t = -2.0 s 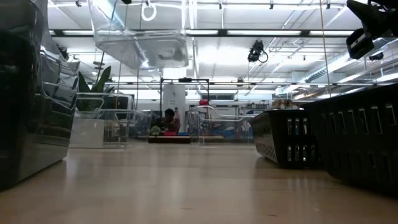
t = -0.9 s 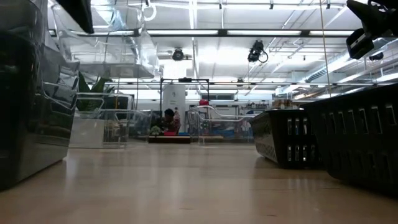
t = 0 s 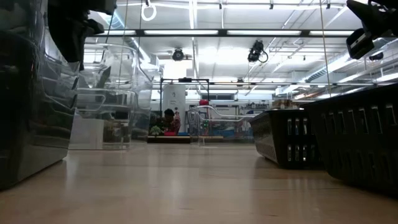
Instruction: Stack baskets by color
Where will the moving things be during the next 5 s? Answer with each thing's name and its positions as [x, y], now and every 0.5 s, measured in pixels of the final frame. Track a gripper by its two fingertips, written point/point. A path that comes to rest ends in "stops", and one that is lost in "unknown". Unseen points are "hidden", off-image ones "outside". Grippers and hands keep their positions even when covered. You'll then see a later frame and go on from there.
clear plastic bin: [109, 80] [109, 86] [109, 106] stops
robot's left gripper: [80, 67]/[80, 67] [87, 66]/[82, 65] [107, 47]/[102, 44] [117, 21]/[114, 13] [112, 12]/[108, 7] [90, 18]/[86, 14] [79, 18]/[76, 16] [77, 32]/[75, 31] [77, 25]/[75, 24] stops
robot's right gripper: outside/[346, 3] outside/[347, 3] outside/[347, 3] outside/[347, 2] outside/[347, 2] outside/[347, 2] outside [326, 20]/[323, 27] [311, 24]/[309, 31] [289, 32]/[288, 38] [269, 28]/[269, 33]

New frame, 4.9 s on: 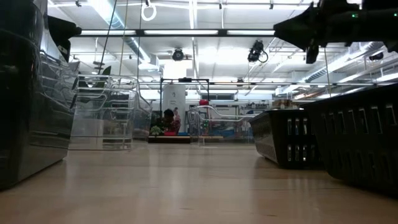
clear plastic bin: [226, 126] [226, 126] [226, 126] [226, 126] [226, 126] [226, 126] [227, 126] [228, 126] [226, 124] [221, 122] [210, 114]
robot's right gripper: [272, 28]/[272, 33] [258, 15]/[258, 21] [229, 26]/[231, 31] [197, 50]/[201, 54] [185, 83]/[191, 85] [182, 92]/[193, 94] [185, 105]/[194, 106] [186, 119]/[196, 120] [189, 120]/[193, 121] [189, 119]/[190, 119] [179, 105]/[179, 105]

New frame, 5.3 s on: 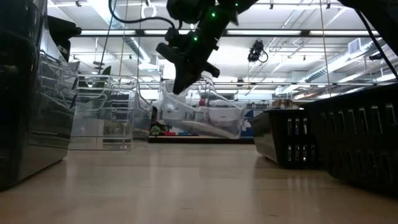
clear plastic bin: [109, 107] [109, 107] [109, 107] [109, 107] [109, 107] [109, 107] [110, 107] [113, 107] [126, 107] [139, 108] [146, 108]
clear plastic bin: [108, 121] [108, 121] [108, 121] [108, 121] [108, 121] [108, 121] [108, 121] [112, 121] [125, 120] [138, 120] [146, 120]
clear plastic bin: [202, 108] [195, 78] [164, 47] [128, 42] [119, 44] [118, 44] [115, 52] [113, 64] [126, 74] [140, 85] [148, 92]
robot's left gripper: [77, 25]/[75, 23] [77, 25]/[75, 23] [77, 25]/[75, 23] [77, 25]/[75, 23] [77, 25]/[75, 23] [68, 19]/[65, 16] outside outside stops
robot's right gripper: [174, 93]/[174, 93] [168, 63]/[168, 63] [143, 27]/[144, 28] [116, 11]/[116, 11] [108, 19]/[108, 19] [107, 18]/[107, 18] [102, 10]/[102, 10] [101, 36]/[101, 36] [122, 65]/[122, 65] [143, 81]/[143, 81] [145, 78]/[147, 80]

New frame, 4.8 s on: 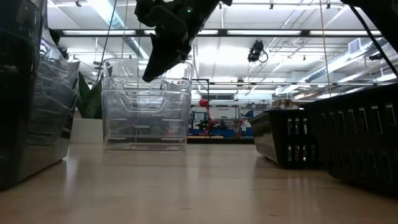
black slotted basket: [305, 138] [305, 138] [305, 138] [305, 138] [305, 138] [305, 138] [305, 138] [305, 138] [304, 138] [303, 138] [301, 93]
robot's right gripper: [144, 82]/[145, 82] [140, 61]/[144, 65] [151, 52]/[154, 57] [190, 57]/[189, 62] [230, 49]/[228, 54] [264, 58]/[261, 63] [254, 55]/[250, 62] [267, 92]/[262, 94] [261, 116]/[259, 118] [268, 140]/[266, 140] [254, 119]/[254, 119]

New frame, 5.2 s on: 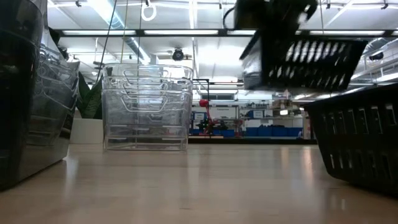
black slotted basket: [301, 63] [354, 46] [363, 103] [362, 131] [357, 136] stops
robot's right gripper: [256, 81]/[256, 81] [309, 67]/[308, 67] [325, 104]/[324, 105] [324, 114]/[317, 117] [307, 126]/[300, 125] [260, 72]/[256, 79] [263, 70]/[255, 82] [249, 69]/[240, 82] [289, 70]/[267, 86] [352, 140]/[315, 142] [348, 146]/[339, 146]

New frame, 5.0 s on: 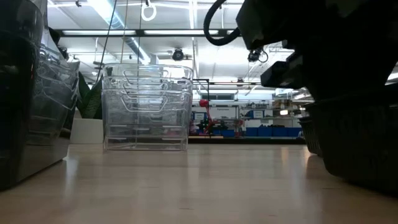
black slotted basket: [365, 139] [361, 116] [357, 92] [356, 99] [357, 114] [358, 126] [357, 127] stops
robot's right gripper: [348, 146]/[339, 146] [307, 41]/[306, 42] [313, 78]/[313, 78] [320, 99]/[319, 99] [321, 108]/[315, 110] [307, 111]/[301, 112] [286, 81]/[282, 86] [280, 29]/[275, 38] [294, 38]/[289, 46] [301, 50]/[296, 57] [302, 49]/[301, 57]

